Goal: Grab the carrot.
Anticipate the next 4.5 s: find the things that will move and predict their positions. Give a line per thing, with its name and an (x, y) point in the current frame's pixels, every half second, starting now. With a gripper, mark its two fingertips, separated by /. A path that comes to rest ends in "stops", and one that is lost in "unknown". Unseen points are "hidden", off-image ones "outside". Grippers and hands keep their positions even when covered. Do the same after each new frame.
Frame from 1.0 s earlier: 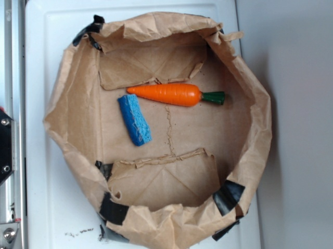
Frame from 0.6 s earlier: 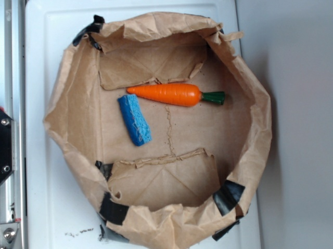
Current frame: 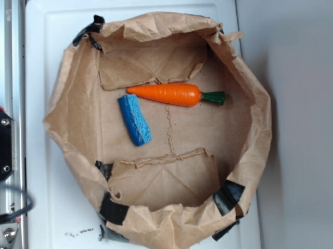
orange toy carrot: (176, 95) (176, 95) (176, 95) (176, 95) (176, 95) (176, 95) (176, 95) (176, 95) (177, 94) (163, 105)
blue sponge: (134, 120) (134, 120) (134, 120) (134, 120) hidden (134, 120) (134, 120) (134, 120) (136, 120) (117, 131)
black robot gripper: outside (68, 157)/(67, 96) (132, 137)/(130, 80) (134, 131)/(132, 76) (146, 126)/(143, 73) (151, 126)/(148, 77) (153, 121)/(149, 76) (163, 118)/(160, 77) (194, 118)/(191, 79) (177, 120)/(175, 92)

